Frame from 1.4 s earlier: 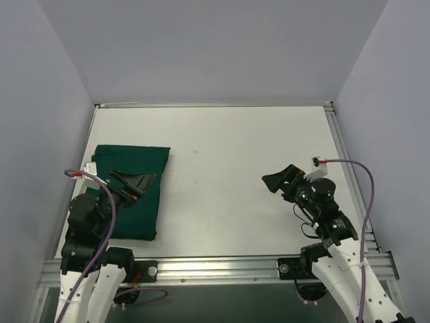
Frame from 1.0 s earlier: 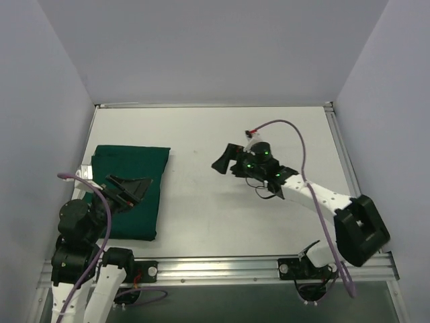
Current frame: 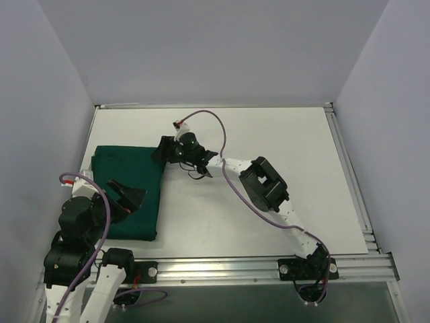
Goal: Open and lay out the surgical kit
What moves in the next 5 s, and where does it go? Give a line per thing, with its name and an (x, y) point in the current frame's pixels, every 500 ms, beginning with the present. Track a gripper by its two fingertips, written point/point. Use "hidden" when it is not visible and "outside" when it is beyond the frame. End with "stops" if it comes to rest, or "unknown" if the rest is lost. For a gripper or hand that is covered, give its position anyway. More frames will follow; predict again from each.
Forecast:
green surgical drape: (124, 191) (152, 181) (179, 170) (195, 168) (198, 170) (200, 168) (206, 164) (213, 162) (218, 159) stops
wire mesh instrument tray: hidden hidden (185, 158) (191, 159) (196, 159) (198, 158) (205, 154) (211, 152) (217, 149) stops
left gripper: (146, 190)/(137, 209) (151, 187)/(142, 201) (155, 184)/(147, 192) (156, 185)/(150, 193) (150, 182)/(146, 191) (150, 173)/(146, 182) (159, 162)/(154, 169) (162, 155)/(153, 162) (166, 149)/(152, 157) (192, 145)/(175, 150) (205, 148)/(189, 152)
right gripper: (151, 155)/(162, 164) (187, 154)/(195, 163) (222, 153)/(228, 161) (236, 165)/(242, 174) (250, 156)/(254, 167) (258, 146)/(263, 153) (254, 156)/(265, 158) (257, 153)/(272, 155) (262, 148)/(278, 152) (263, 163)/(276, 172) (260, 169)/(272, 176)

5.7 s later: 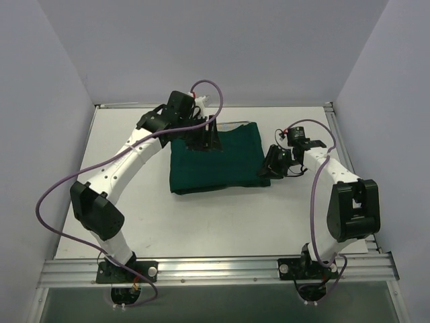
green surgical drape: (218, 159) (218, 159) (219, 159) (216, 158) (207, 158) (194, 161) (182, 163) (181, 164) (181, 164) (181, 164) (199, 161)
left gripper: (222, 149)/(205, 151) (246, 166)/(238, 170) (252, 170)/(246, 175) (209, 148)/(204, 151) (167, 141)/(158, 148) (144, 154)/(127, 167) (122, 168)/(96, 186) (123, 169)/(95, 187) (124, 169)/(95, 187) (124, 169)/(95, 187) (128, 169)/(98, 188)
right gripper: (259, 174)/(269, 178) (261, 167)/(267, 172) (262, 157)/(268, 163) (259, 146)/(270, 155) (232, 148)/(247, 159) (190, 162)/(203, 174) (148, 177)/(159, 188) (141, 174)/(152, 185) (139, 174)/(150, 186) (137, 175)/(149, 186) (251, 149)/(258, 156)

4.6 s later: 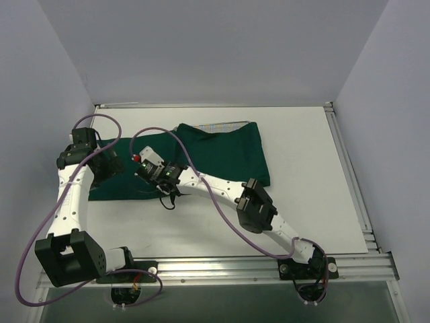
green surgical drape: (181, 164) (201, 161) (218, 161) (222, 162) (220, 160) (219, 155) stops
left gripper: (124, 169)/(95, 187) (128, 169)/(99, 188) (132, 169)/(104, 190) (136, 166)/(110, 182) (139, 159)/(116, 172) (141, 152)/(120, 165) (139, 144)/(115, 157) (144, 133)/(120, 147) (149, 131)/(126, 144) (151, 131)/(130, 145) (153, 130)/(132, 145)
right gripper: (136, 175)/(148, 186) (266, 145)/(272, 152) (308, 130)/(319, 136) (286, 141)/(302, 148) (276, 148)/(293, 155) (275, 143)/(291, 150) (274, 131)/(289, 139) (260, 117)/(276, 127) (253, 116)/(266, 125) (254, 121)/(262, 128) (258, 120)/(263, 126)

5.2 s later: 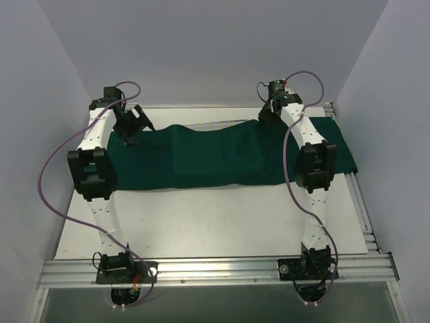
green surgical drape: (218, 155) (215, 155) (215, 155) (214, 157) (213, 158) (213, 160) (214, 173) (216, 182) stops
left gripper: (155, 130)/(133, 145) (168, 123)/(148, 139) (174, 123)/(155, 139) (170, 128)/(156, 140) (165, 134)/(156, 141) (159, 150)/(154, 154) (154, 211)/(147, 216) (153, 193)/(132, 204) (157, 174)/(133, 184) (158, 165)/(137, 173) (158, 164)/(137, 172)
right gripper: (259, 119)/(264, 124) (253, 131)/(259, 135) (255, 133)/(262, 137) (261, 136)/(267, 141) (267, 140)/(273, 144) (276, 148)/(281, 152) (288, 195)/(294, 202) (291, 171)/(309, 182) (292, 152)/(309, 161) (293, 152)/(306, 159) (292, 160)/(304, 166)

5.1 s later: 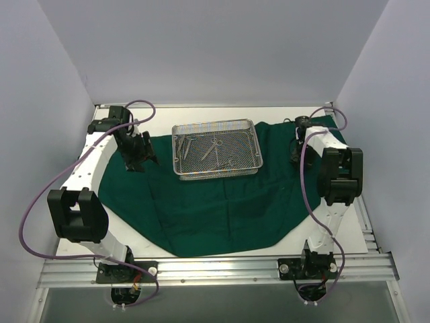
left gripper: (158, 164)/(138, 172) (158, 163)/(137, 171) (154, 164)/(133, 172) (152, 178)/(130, 187) (152, 179)/(130, 187) (156, 181)/(136, 186) (154, 188)/(143, 192) (151, 194)/(146, 195) (141, 199)/(137, 200) (121, 207)/(115, 213) (125, 203)/(111, 218)
right gripper: (292, 161)/(304, 167) (300, 164)/(307, 168) (331, 179)/(336, 183) (335, 187)/(343, 196) (307, 157)/(326, 174) (277, 151)/(301, 162) (276, 148)/(300, 158) (274, 148)/(298, 157) (270, 149)/(294, 157) (261, 150)/(285, 158) (261, 152)/(285, 158)

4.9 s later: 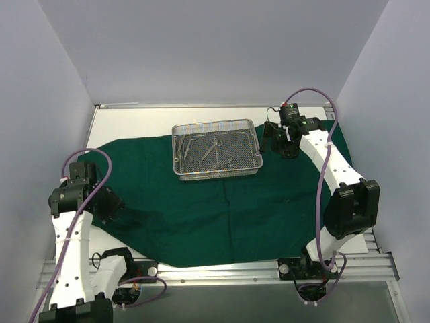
left gripper: (124, 205)/(110, 221) (135, 189)/(117, 203) (146, 173)/(125, 184) (156, 158)/(133, 168) (163, 149)/(141, 160) (151, 149)/(128, 162) (129, 120)/(108, 130) (129, 135)/(114, 138) (127, 133)/(113, 134) (127, 135)/(116, 136) (128, 140)/(120, 142)
right gripper: (261, 152)/(284, 158) (265, 153)/(289, 157) (270, 153)/(295, 157) (274, 154)/(299, 156) (273, 154)/(298, 155) (275, 154)/(300, 158) (263, 151)/(286, 159) (262, 158)/(285, 166) stops

